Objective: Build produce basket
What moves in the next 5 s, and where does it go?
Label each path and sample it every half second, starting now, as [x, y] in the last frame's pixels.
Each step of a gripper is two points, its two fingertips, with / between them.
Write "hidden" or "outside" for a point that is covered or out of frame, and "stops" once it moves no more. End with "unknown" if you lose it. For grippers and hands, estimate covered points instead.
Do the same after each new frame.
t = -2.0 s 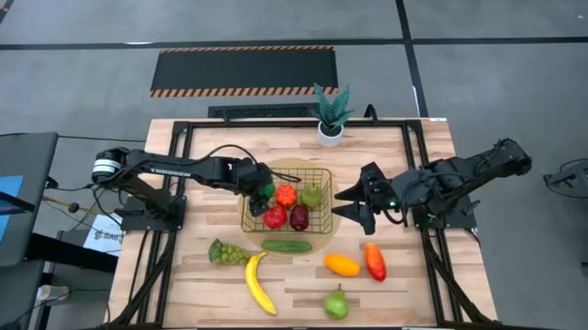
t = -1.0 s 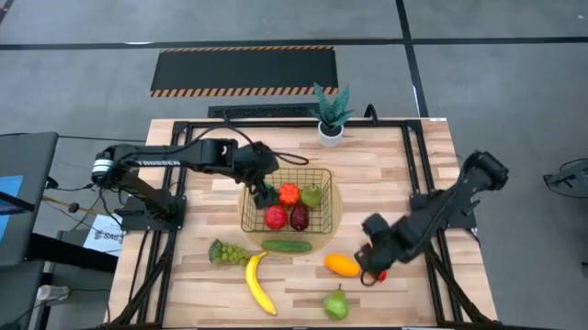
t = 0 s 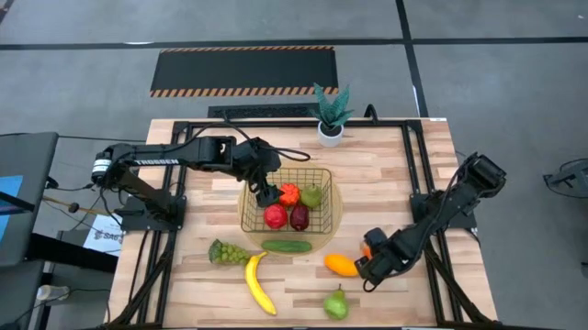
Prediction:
red-orange mango: [373, 261] [360, 235] [346, 208] [333, 187] [321, 189] [319, 187] [311, 182] [310, 189] [313, 202] [315, 211] [317, 215]
robot's left gripper: [276, 172]/[283, 193] [288, 171]/[293, 191] [314, 163]/[308, 182] [331, 175]/[324, 192] [331, 179]/[325, 195] [330, 180]/[327, 190] [312, 166]/[314, 176] [305, 173]/[315, 180] [311, 192]/[321, 198] [314, 198]/[324, 203] [313, 204]/[328, 211]
robot's right gripper: [367, 265]/[386, 257] [362, 260]/[373, 253] [347, 207]/[352, 199] [329, 197]/[334, 187] [319, 198]/[324, 188] [320, 198]/[324, 187] [335, 226]/[342, 211] [342, 234]/[350, 220] [345, 233]/[353, 219] [351, 233]/[360, 217] [360, 237]/[370, 218]

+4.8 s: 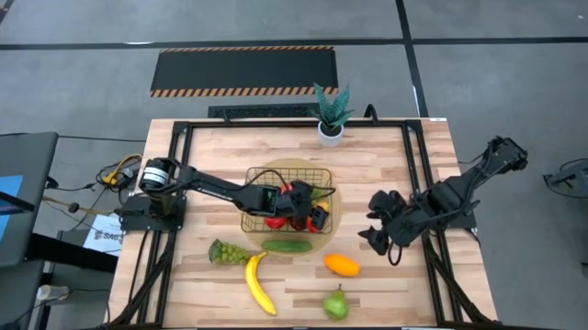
yellow mango: [342, 265] [342, 265] [341, 263] [338, 252] [335, 240] [327, 229] [313, 217] [302, 207] [299, 205] [286, 196] [276, 203]
robot's left gripper: [315, 206]/[328, 213] [315, 205]/[329, 215] [304, 199]/[313, 215] [289, 211]/[296, 231] [286, 220]/[292, 243] [295, 216]/[292, 243] [305, 195]/[304, 218] [311, 198]/[310, 221] [311, 201]/[310, 214] [286, 184]/[291, 197] [272, 185]/[278, 198]
robot's right gripper: [358, 235]/[367, 217] [358, 253]/[366, 232] [342, 271]/[349, 249] [345, 278]/[350, 259] [341, 270]/[346, 257] [329, 237]/[329, 223] [310, 230]/[310, 215] [298, 227]/[298, 213] [299, 233]/[299, 216] [331, 241]/[332, 224] [332, 242]/[334, 225]

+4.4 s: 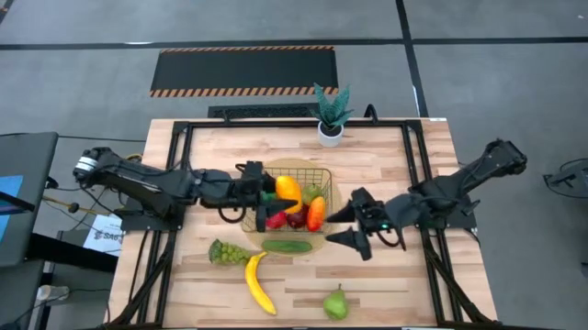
yellow mango: [288, 194] [278, 202] [268, 209] [259, 215] [256, 219] hidden [256, 221] [256, 221] [256, 221] [256, 221] hidden
green pear: [336, 304] [336, 304] [336, 304] [336, 304] [336, 304] [336, 304] [336, 304] [338, 303] [339, 301] [339, 300] [334, 282]
robot's left gripper: [295, 186]/[298, 199] [273, 182]/[278, 196] [260, 197]/[271, 204] [258, 203]/[272, 210] [258, 205]/[274, 213] [260, 216]/[274, 228] [256, 228]/[270, 242] [255, 227]/[270, 242] [256, 226]/[270, 240] [256, 226]/[270, 240] [264, 224]/[278, 239]
robot's right gripper: [326, 239]/[326, 222] [332, 243]/[334, 225] [333, 244]/[335, 227] [334, 244]/[337, 226] [337, 245]/[340, 228] [339, 296]/[343, 277] [334, 313]/[338, 293] [338, 312]/[341, 292] [342, 311]/[346, 286] [341, 303]/[344, 287] [336, 293]/[338, 281]

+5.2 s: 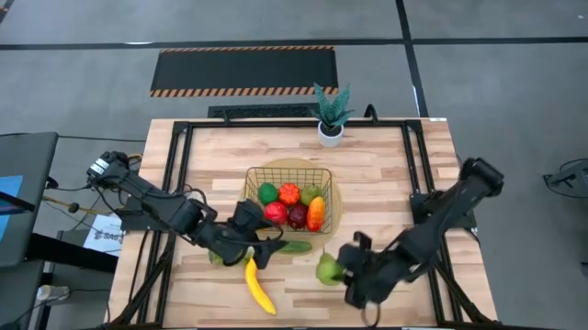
green pear: [330, 270] [321, 238] [313, 225] [311, 219] [311, 219] [312, 217] [280, 195] [264, 188] [262, 190] [262, 191] [266, 187]
robot's left gripper: [276, 224]/[287, 242] [295, 221]/[296, 251] [304, 214]/[303, 243] [309, 198]/[312, 224] [310, 202]/[311, 228] [310, 201]/[311, 218] [291, 172]/[297, 186] [265, 173]/[272, 183] [260, 177]/[270, 192] [260, 194]/[269, 214] [250, 218]/[258, 241]
robot's right gripper: [333, 278]/[336, 266] [330, 244]/[332, 230] [319, 232]/[320, 218] [316, 230]/[318, 214] [315, 228]/[317, 213] [314, 224]/[316, 208] [337, 218]/[337, 202] [338, 228]/[339, 211] [339, 226]/[340, 209] [329, 245]/[330, 228] [308, 273]/[309, 257]

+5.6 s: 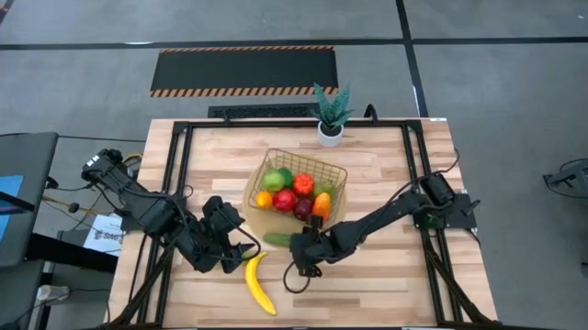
green cucumber: [288, 240] [288, 241] [288, 241] [288, 241] [288, 241] [288, 242] [289, 243] [292, 245] [297, 248] [309, 236] [302, 207]
robot's left gripper: [245, 222]/[254, 244] [246, 218]/[256, 241] [260, 240]/[268, 261] [255, 240]/[265, 258] [265, 240]/[272, 261] [275, 232]/[281, 252] [281, 235]/[283, 251] [283, 247]/[284, 252] [286, 253]/[287, 260] [295, 236]/[296, 243] [291, 203]/[293, 213]
robot's right gripper: [298, 252]/[300, 240] [309, 268]/[310, 255] [330, 248]/[331, 240] [330, 225]/[331, 219] [350, 234]/[353, 227] [357, 243]/[360, 235] [355, 250]/[357, 242] [353, 252]/[356, 245] [353, 253]/[356, 245] [349, 244]/[354, 235] [332, 214]/[345, 193]

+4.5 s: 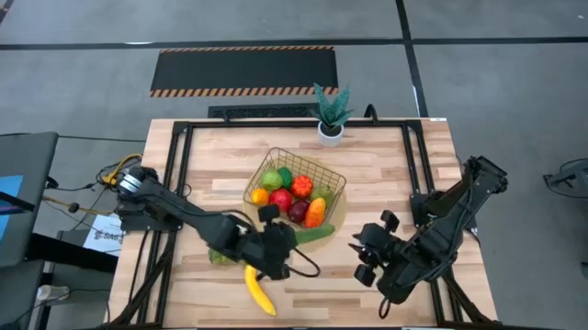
green cucumber: [309, 236] [302, 207] [299, 191] [298, 179] [298, 179] [299, 182] [300, 186] stops
robot's left gripper: [295, 236]/[296, 243] [291, 203]/[293, 213] [292, 205]/[292, 217] [296, 191]/[296, 204] [279, 159]/[283, 167] [292, 184]/[292, 191] [292, 180]/[294, 189] [285, 191]/[287, 205] [261, 263]/[251, 278] [262, 282]/[251, 295] [259, 284]/[248, 295]
robot's right gripper: [349, 244]/[354, 235] [332, 214]/[345, 193] [330, 221]/[335, 192] [327, 220]/[329, 189] [335, 231]/[336, 198] [344, 248]/[342, 214] [346, 248]/[344, 214] stops

